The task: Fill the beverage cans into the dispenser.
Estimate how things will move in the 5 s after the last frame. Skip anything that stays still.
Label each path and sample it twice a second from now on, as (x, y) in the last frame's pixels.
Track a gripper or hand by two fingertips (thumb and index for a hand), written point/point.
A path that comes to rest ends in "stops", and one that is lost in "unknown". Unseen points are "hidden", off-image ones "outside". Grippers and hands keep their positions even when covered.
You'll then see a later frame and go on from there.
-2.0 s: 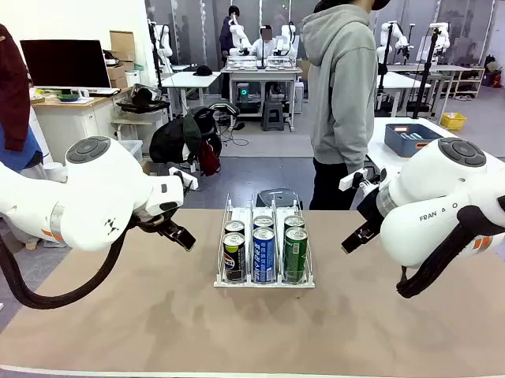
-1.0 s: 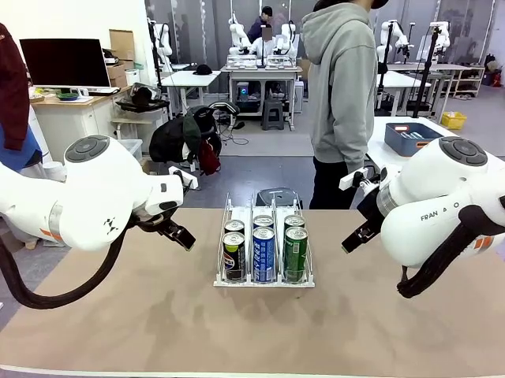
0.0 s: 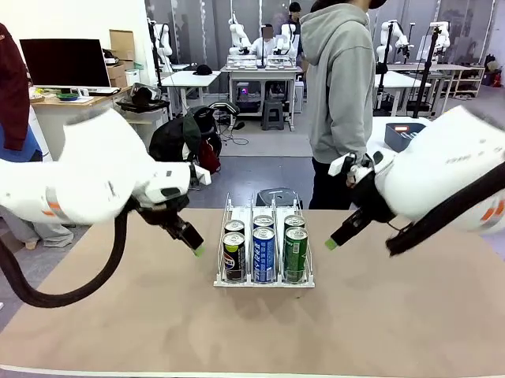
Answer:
robot's left gripper: (199, 254)/(178, 237) (172, 210)/(158, 200) (166, 199)/(151, 189) (164, 184)/(153, 177) (136, 123)/(136, 121) (127, 99)/(122, 92) (129, 100)/(124, 91) (128, 99)/(122, 88) (122, 102)/(116, 88) (119, 99)/(113, 85) (114, 90)/(108, 77)
robot's right gripper: (348, 229)/(328, 245) (376, 192)/(362, 207) (389, 181)/(374, 195) (398, 164)/(382, 177) (445, 103)/(432, 112) (466, 68)/(451, 75) (464, 64)/(449, 73) (465, 64)/(449, 72) (464, 64)/(448, 73) (465, 65)/(448, 77) (467, 70)/(451, 83)

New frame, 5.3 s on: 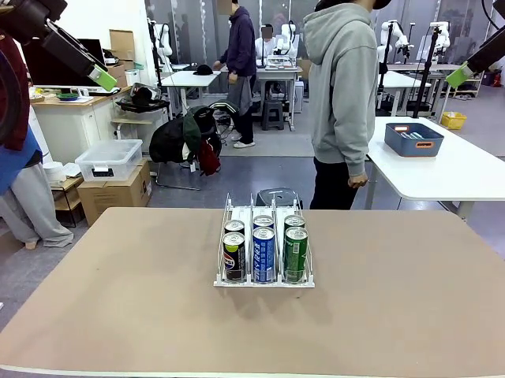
blue plastic basket: (413, 139) (413, 139) (413, 139) (413, 139) (413, 139) (413, 139) (413, 139) (404, 128) (385, 124) (346, 130) (298, 135)
hand on the left: (366, 182)/(361, 186) (366, 182)/(361, 186) (365, 182)/(360, 186) (365, 182)/(360, 186) (366, 182)/(361, 186) (393, 165)/(387, 170) (428, 142)/(421, 149) (411, 127)/(405, 136) (373, 120)/(368, 129) (317, 122)/(315, 131) (261, 122)/(260, 132)
hand on the right: outside outside outside outside outside outside outside (390, 103)/(394, 109) (390, 108)/(395, 114) (366, 115)/(372, 122) (328, 120)/(336, 130)

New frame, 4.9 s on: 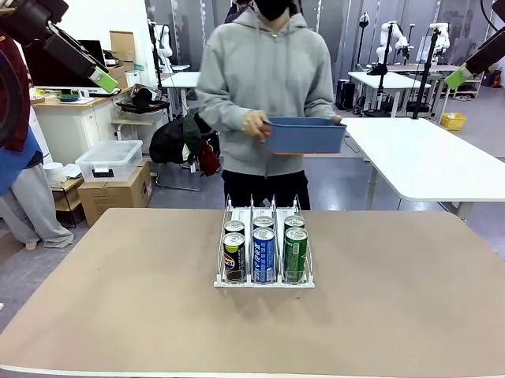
blue Pocari Sweat can: hidden hidden (243, 137) (238, 138) (242, 134) (249, 130) (217, 77) (172, 90) (155, 123) (146, 120) (152, 128)
blue plastic basket: (305, 135) (269, 138) (241, 140) (238, 141) (241, 141) (247, 142) (251, 138) (251, 134) (252, 135) (255, 139) (256, 141)
hand on the left: (268, 121)/(268, 132) (231, 126)/(227, 133) (200, 129)/(194, 135) (195, 131)/(190, 136) (216, 124)/(211, 133) (244, 117)/(240, 131) (207, 75)/(216, 87) (179, 89)/(174, 96) (174, 124)/(143, 132) (170, 124)/(134, 130) (175, 132)/(140, 136)
hand on the right: (334, 120)/(342, 129) (305, 121)/(312, 134) (281, 121)/(288, 137) (278, 119)/(286, 137) (281, 118)/(291, 137) (287, 120)/(297, 139) (289, 119)/(300, 137) (289, 118)/(300, 135) (291, 119)/(301, 136) (293, 123)/(304, 140) (296, 127)/(306, 145)

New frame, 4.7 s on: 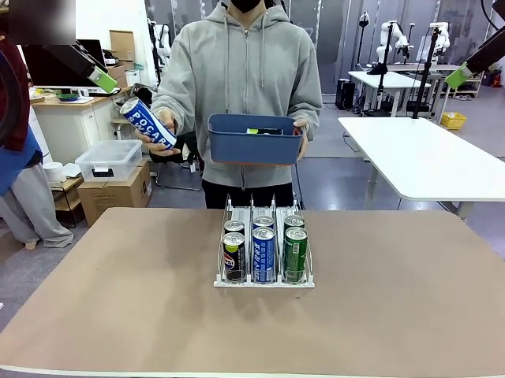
blue Pocari Sweat can: (148, 124) (155, 132) (154, 133) (151, 134) (149, 131) (149, 127) stops
hand on the left: (171, 126)/(137, 132) (178, 135)/(142, 139) (178, 137)/(141, 139) (174, 138)/(139, 140) (172, 135)/(137, 137) (170, 132)/(136, 135) stops
robot's left gripper: (114, 90)/(108, 77) (116, 94)/(109, 80) (128, 99)/(121, 83) (133, 114)/(131, 98) (135, 121)/(134, 107) (134, 127)/(134, 113) (138, 128)/(137, 114) (140, 128)/(140, 115) (142, 126)/(142, 121) (142, 124)/(141, 120) (141, 125)/(140, 116)

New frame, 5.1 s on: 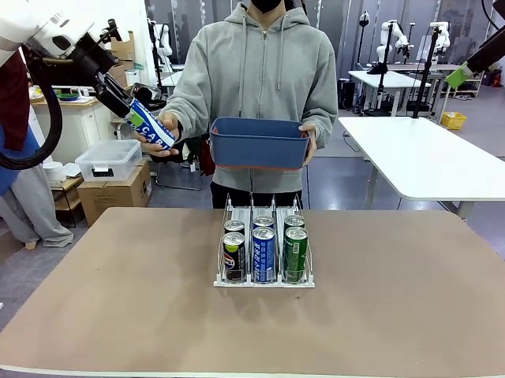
blue Pocari Sweat can: (150, 124) (151, 125) (151, 125) (151, 126) (151, 127) (151, 128) (154, 137) (165, 167) (181, 190) (195, 200) (210, 211)
blue plastic basket: (260, 143) (261, 143) (261, 142) (258, 140) (253, 136) (252, 132) (269, 131) stops
hand on the left: (171, 128)/(135, 134) (172, 128)/(136, 135) (172, 128)/(136, 135) (180, 125)/(153, 135) (198, 115)/(195, 137) (204, 110)/(205, 133) (223, 108)/(221, 132) (232, 110)/(224, 133) (230, 114)/(222, 136) stops
hand on the right: (299, 128)/(312, 146) (300, 127)/(312, 146) (300, 126)/(312, 145) (297, 124)/(309, 143) (291, 120)/(303, 139) (293, 115)/(303, 135) (313, 112)/(320, 133) (317, 115)/(322, 134) (312, 116)/(320, 135) stops
robot's left gripper: (142, 125)/(141, 116) (142, 126)/(141, 117) (142, 125)/(141, 117) (142, 126)/(141, 117) (143, 126)/(142, 118) (143, 126)/(142, 118) (146, 133)/(145, 124) (162, 164)/(158, 156) (174, 184)/(171, 174) (173, 186)/(170, 176) (194, 193)/(186, 184)

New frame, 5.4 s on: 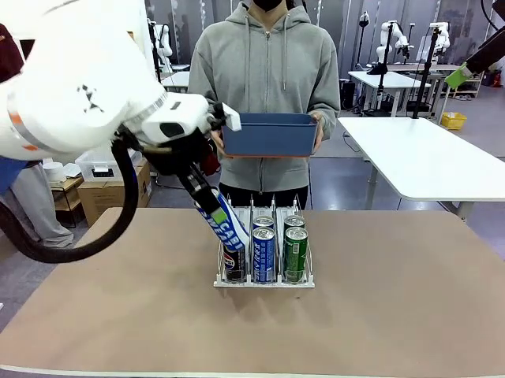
blue Pocari Sweat can: (222, 220) (237, 234) (249, 245) (252, 246) (255, 249) (259, 248) (263, 250) (263, 244) (262, 247) (261, 251) (261, 254)
blue beverage can: (264, 255) (264, 255) (264, 255) (264, 255) (264, 254) (268, 252) (268, 249) (268, 243) stops
blue beverage can: (264, 241) (264, 241) (264, 241) (264, 241) (264, 241) (263, 238) (263, 235) (264, 230) stops
robot's left gripper: (222, 219)/(214, 205) (243, 243)/(238, 225) (247, 248)/(243, 229) (249, 249)/(243, 231) (254, 253)/(248, 234) (258, 252)/(252, 233) (265, 253)/(259, 234) (265, 245)/(258, 227) (268, 250)/(262, 233) (263, 256)/(256, 239) (264, 257)/(258, 241)

